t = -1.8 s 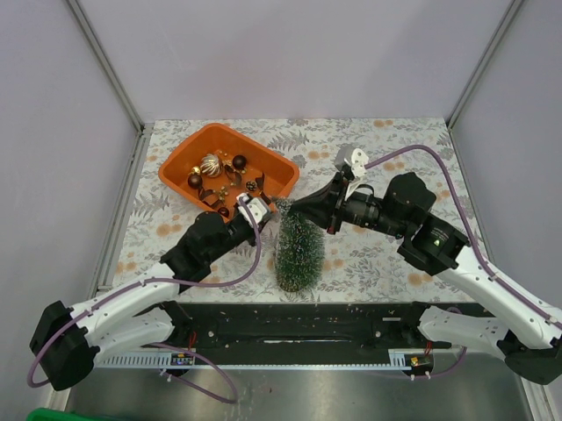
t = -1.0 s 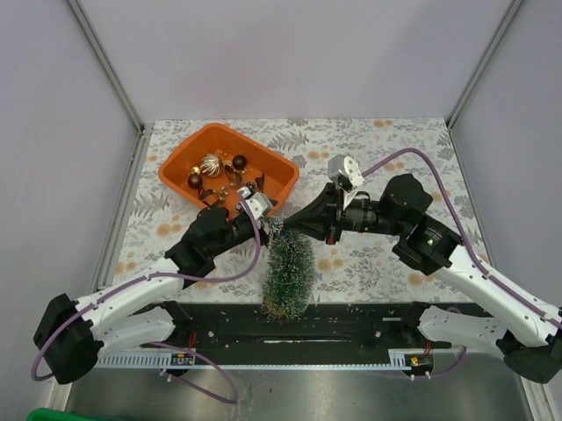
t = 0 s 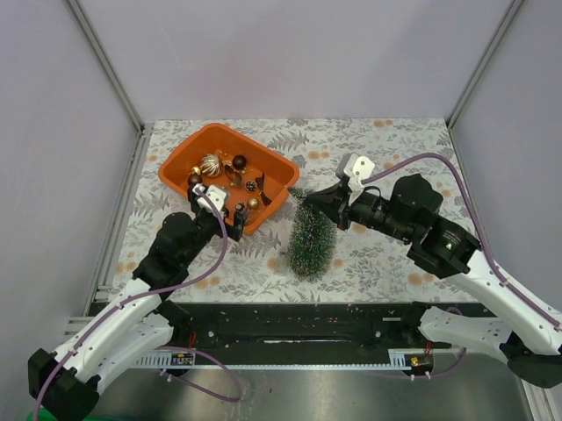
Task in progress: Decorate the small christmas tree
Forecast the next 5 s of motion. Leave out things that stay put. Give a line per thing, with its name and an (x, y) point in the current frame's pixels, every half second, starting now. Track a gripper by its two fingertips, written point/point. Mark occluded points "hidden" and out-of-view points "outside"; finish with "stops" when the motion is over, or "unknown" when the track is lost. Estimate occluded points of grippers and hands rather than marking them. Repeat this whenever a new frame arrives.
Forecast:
robot's left gripper: (219, 194)/(248, 210) (237, 197)/(261, 218) (261, 185)/(284, 207) (238, 188)/(264, 209) (267, 226)/(273, 267) (310, 236)/(310, 283) (324, 233)/(330, 278) (332, 242)/(336, 276) (336, 250)/(338, 270) (337, 258)/(337, 260) (322, 267)/(322, 267)
robot's right gripper: (308, 196)/(308, 196) (305, 195)/(305, 195) (297, 205)/(297, 205) (300, 202)/(300, 202) (301, 197)/(301, 197) (292, 198)/(292, 198) (289, 200)/(289, 200) (289, 201)/(289, 201) (289, 201)/(289, 201) (290, 202)/(290, 202) (300, 198)/(300, 198)

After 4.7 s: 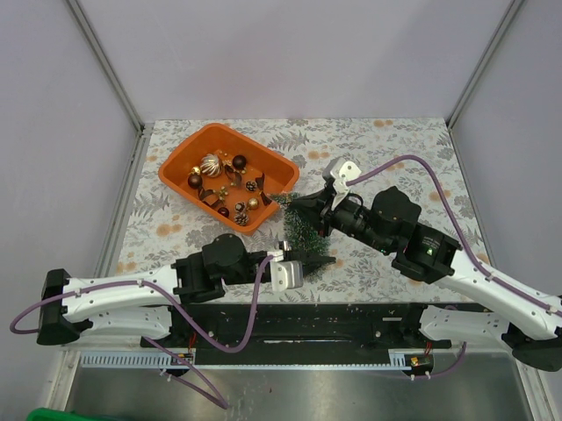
small green Christmas tree: (306, 237) (313, 233) (313, 233) (311, 234) (307, 238) (302, 243) (300, 243) (298, 243) stops
robot's left gripper: (336, 261)/(336, 261) (298, 252)/(298, 252) (267, 236)/(267, 236) (249, 227)/(249, 227) (245, 198)/(245, 198) (282, 168)/(282, 168) (299, 151)/(299, 151) (328, 150)/(328, 150) (335, 178)/(335, 178) (332, 181)/(332, 181) (328, 181)/(328, 182)
robot's right gripper: (292, 201)/(292, 201) (312, 194)/(312, 194) (312, 192)/(312, 192) (312, 194)/(312, 194) (299, 210)/(299, 210) (291, 217)/(291, 217) (283, 222)/(283, 222) (277, 223)/(277, 223) (283, 217)/(288, 208) (303, 230)/(319, 206) (323, 200)/(349, 182)

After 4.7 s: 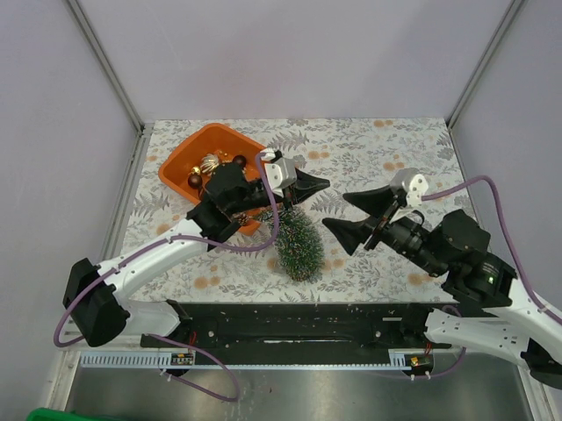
robot's left gripper: (330, 183)/(330, 183) (325, 171)/(329, 186) (315, 143)/(330, 183) (266, 107)/(295, 147) (201, 122)/(236, 139) (213, 156)/(240, 162) (231, 166)/(255, 170) (243, 175)/(258, 179) (248, 186)/(261, 189) (251, 187)/(257, 189) (246, 159)/(255, 163)
robot's right gripper: (321, 217)/(341, 194) (329, 196)/(355, 181) (329, 199)/(354, 184) (333, 201)/(358, 186) (352, 188)/(380, 172) (353, 185)/(383, 168) (373, 189)/(398, 177) (371, 193)/(395, 182) stops

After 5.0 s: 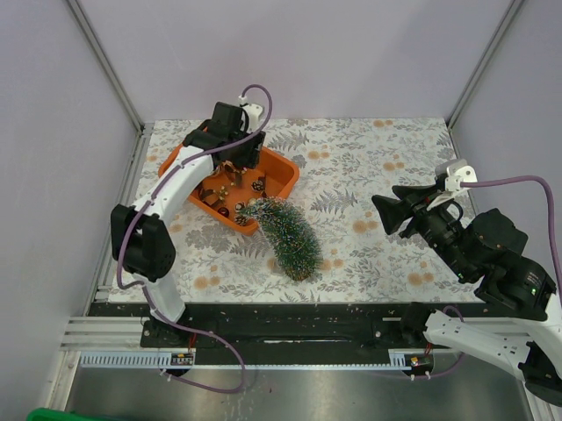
robot's left gripper: (242, 156)/(258, 163) (230, 174)/(254, 178) (231, 183)/(254, 184) (241, 190)/(250, 190) (232, 186)/(250, 187) (231, 184)/(255, 184) (240, 196)/(262, 196) (254, 170)/(279, 171) (229, 164)/(256, 164) (224, 171)/(250, 171) (217, 172)/(244, 171)
robot's right gripper: (372, 195)/(391, 186) (370, 197)/(391, 187) (369, 199)/(388, 189) (366, 200)/(385, 191) (361, 203)/(380, 194) (359, 210)/(378, 201) (362, 211)/(380, 202) (352, 174)/(375, 170) (309, 146)/(334, 145) (295, 161)/(315, 162) (296, 168)/(313, 169)

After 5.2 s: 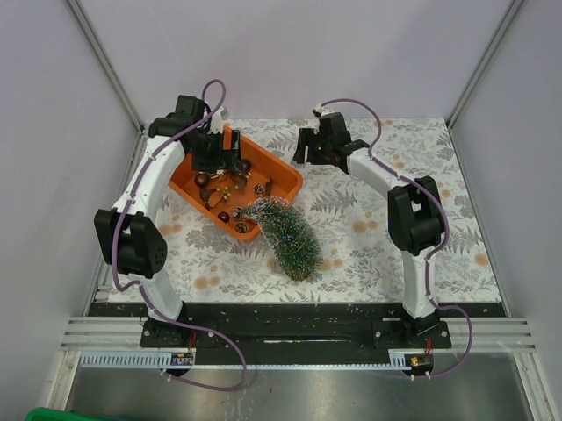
orange plastic bin of ornaments: (233, 184) (234, 183) (257, 173) (349, 146) (361, 153) (374, 161) (361, 189) (360, 190) (365, 193) (390, 200) (392, 201)
brown ribbon bow with gold sprig: (214, 196) (216, 196) (240, 185) (334, 149) (340, 157) (346, 165) (345, 177) (345, 178) (348, 181) (360, 190) (361, 190)
robot's right gripper: (295, 159)/(313, 159) (276, 157)/(294, 153) (300, 172)/(305, 171) (387, 175)/(393, 176) (390, 197)/(404, 203) (344, 177)/(355, 182) (369, 231)/(377, 236) (371, 213)/(381, 220) (390, 220)/(399, 228) (428, 219)/(435, 225) (378, 180)/(388, 188)

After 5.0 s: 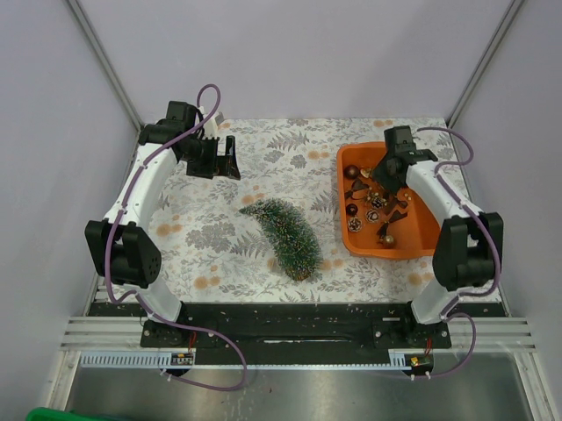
brown ribbon bow with gold sprig: (361, 190) (360, 190) (360, 190) (363, 184) (375, 164) (355, 143) (320, 141) (285, 183) (276, 210) (279, 221) (282, 231)
robot's left gripper: (213, 177)/(239, 177) (213, 177)/(239, 177) (213, 178)/(239, 178) (213, 177)/(239, 177) (211, 178)/(237, 178) (199, 168)/(226, 175) (190, 134)/(219, 154) (210, 184)/(232, 198) (227, 190)/(245, 211) (232, 190)/(250, 210) (233, 189)/(251, 207)
robot's right gripper: (375, 182)/(385, 189) (361, 192)/(372, 199) (362, 192)/(368, 196) (371, 184)/(372, 185) (387, 163)/(389, 164) (380, 139)/(381, 139) (324, 140)/(326, 140) (282, 185)/(284, 183) (286, 206)/(291, 202) (282, 218)/(288, 211) (284, 238)/(295, 223)

